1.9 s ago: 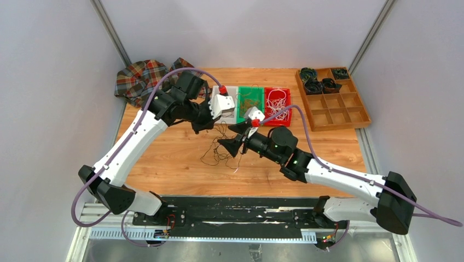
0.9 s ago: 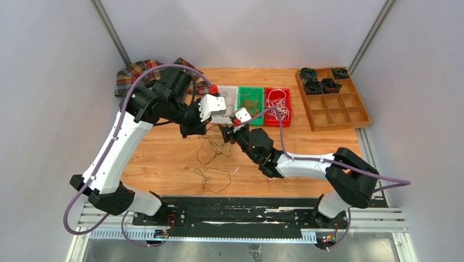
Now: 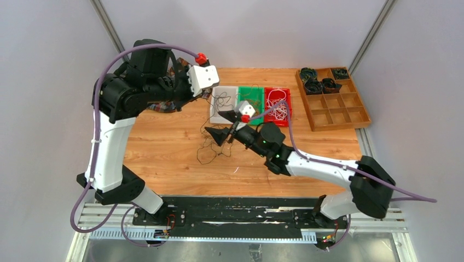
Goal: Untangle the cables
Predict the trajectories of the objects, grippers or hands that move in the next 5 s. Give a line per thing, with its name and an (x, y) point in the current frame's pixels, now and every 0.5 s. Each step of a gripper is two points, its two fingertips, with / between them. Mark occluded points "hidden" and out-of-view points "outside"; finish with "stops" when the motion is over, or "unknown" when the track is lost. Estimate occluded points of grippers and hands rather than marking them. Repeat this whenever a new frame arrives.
robot's left gripper: (203, 94)/(203, 95) (198, 84)/(198, 84) (199, 62)/(199, 62) (216, 47)/(216, 47) (222, 46)/(222, 46) (225, 53)/(225, 53) (214, 58)/(214, 58) (221, 73)/(221, 73) (224, 90)/(224, 90) (223, 99)/(223, 99) (222, 96)/(228, 107)
robot's right gripper: (205, 127)/(217, 113) (195, 138)/(204, 125) (218, 121)/(230, 113) (241, 106)/(256, 101) (252, 111)/(268, 108) (254, 110)/(270, 107) (255, 111)/(270, 108) (256, 113)/(271, 110) (258, 113)/(273, 111) stops

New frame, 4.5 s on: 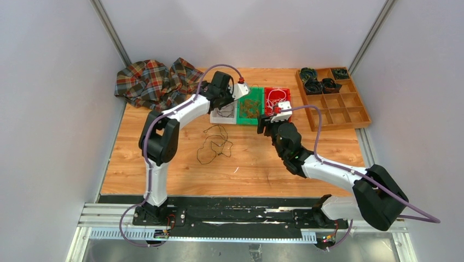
thin dark brown cable: (215, 145) (215, 145) (215, 145) (215, 145) (210, 141) (208, 136) (207, 129) (205, 122) (212, 113) (229, 84) (232, 83)
robot's left gripper: (223, 99)/(223, 100) (221, 93)/(228, 107) (208, 93)/(216, 112) (205, 128)/(210, 146) (208, 132)/(208, 132) (204, 110)/(204, 111) (206, 102)/(206, 102) (212, 96)/(212, 96) (221, 80)/(221, 80) (225, 63)/(226, 63) (218, 64)/(218, 64)
robot's right gripper: (259, 116)/(274, 113) (257, 117)/(271, 113) (252, 120)/(269, 115) (249, 118)/(265, 112) (252, 120)/(265, 115) (229, 123)/(242, 112) (201, 123)/(213, 109) (191, 128)/(199, 113) (191, 118)/(203, 105) (227, 91)/(241, 85) (228, 97)/(240, 90)

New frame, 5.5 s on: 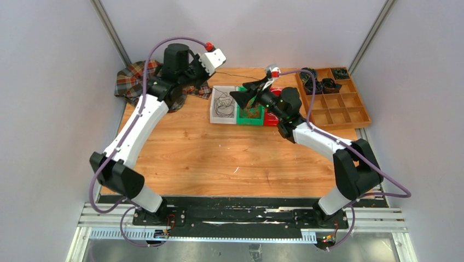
thin dark brown cable: (229, 85) (217, 100) (215, 91) (210, 105) (205, 106) (208, 104) (208, 107) (202, 113) (195, 118) (187, 123) (181, 127)
robot's left gripper: (209, 72)/(209, 72) (204, 66)/(204, 66) (195, 68)/(195, 68) (191, 78)/(191, 78) (171, 86)/(171, 86) (161, 82)/(161, 83) (140, 109)/(140, 109) (121, 138)/(121, 138) (116, 146)/(116, 146) (151, 114)/(151, 114) (170, 101)/(170, 101)
robot's right gripper: (231, 92)/(242, 84) (219, 105)/(228, 93) (239, 100)/(255, 92) (238, 86)/(255, 77) (254, 80)/(273, 72) (282, 74)/(303, 70) (291, 65)/(302, 65) (301, 62)/(314, 65) (294, 61)/(312, 62) (226, 122)/(239, 108) (197, 141)/(206, 122)

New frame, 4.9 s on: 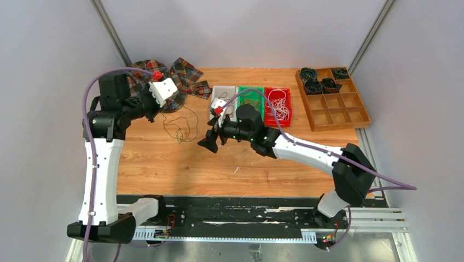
thin dark brown cable: (181, 127) (190, 129) (203, 116) (224, 95) (221, 68) (219, 49) (222, 58) (227, 83) (229, 95) (230, 102) (233, 109)
robot's left gripper: (169, 102)/(169, 102) (185, 89)/(185, 90) (197, 56)/(197, 56) (208, 40)/(208, 41) (208, 17)/(208, 18) (210, 5)/(210, 5) (216, 14)/(216, 14) (222, 62)/(222, 62) (222, 81)/(222, 81) (227, 92)/(227, 92) (239, 95)/(240, 95)
robot's right gripper: (198, 142)/(207, 124) (186, 132)/(196, 113) (197, 105)/(205, 97) (219, 101)/(232, 91) (237, 95)/(253, 89) (245, 99)/(260, 95) (250, 100)/(266, 96) (262, 101)/(278, 98) (267, 102)/(283, 101) (269, 104)/(285, 103) (276, 104)/(291, 104)

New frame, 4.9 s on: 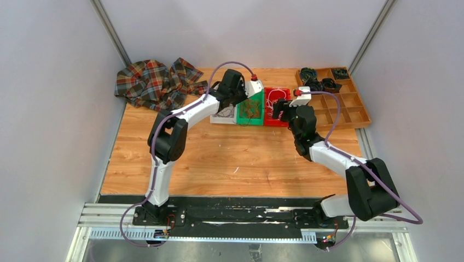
thin dark brown cable: (233, 109) (231, 109) (228, 111) (223, 113) (220, 113) (223, 110) (225, 106) stops
robot's left gripper: (240, 95)/(240, 95) (229, 99)/(229, 99) (226, 89)/(233, 104) (206, 81)/(216, 98) (206, 110)/(211, 125) (209, 111)/(210, 111) (222, 90)/(222, 90) (217, 83)/(217, 83) (232, 95)/(232, 95) (234, 95)/(234, 95) (222, 100)/(222, 100)
robot's right gripper: (275, 103)/(290, 103) (277, 105)/(291, 105) (276, 105)/(291, 105) (275, 105)/(290, 105) (275, 106)/(289, 105) (275, 105)/(289, 104) (275, 104)/(289, 104) (276, 103)/(289, 103) (279, 105)/(293, 105) (284, 108)/(298, 108) (284, 108)/(298, 108)

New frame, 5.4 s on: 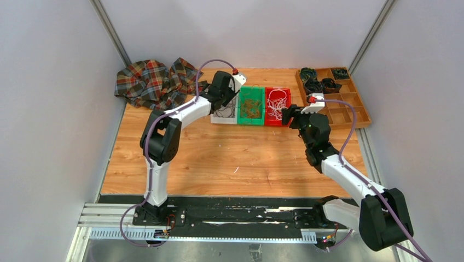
robot's left gripper: (222, 92)/(227, 97) (218, 92)/(230, 106) (187, 85)/(200, 98) (192, 96)/(201, 104) (197, 99)/(204, 104) (201, 102)/(201, 102) (215, 84)/(216, 84) (224, 96)/(224, 96) (217, 88)/(228, 102) (204, 70)/(217, 85) (195, 82)/(209, 92)
robot's right gripper: (283, 108)/(297, 108) (282, 109)/(296, 108) (281, 109)/(294, 109) (280, 110)/(292, 110) (281, 109)/(289, 109) (282, 108)/(289, 109) (285, 107)/(292, 107) (288, 109)/(295, 109) (286, 107)/(297, 108) (287, 99)/(299, 99) (289, 102)/(308, 103)

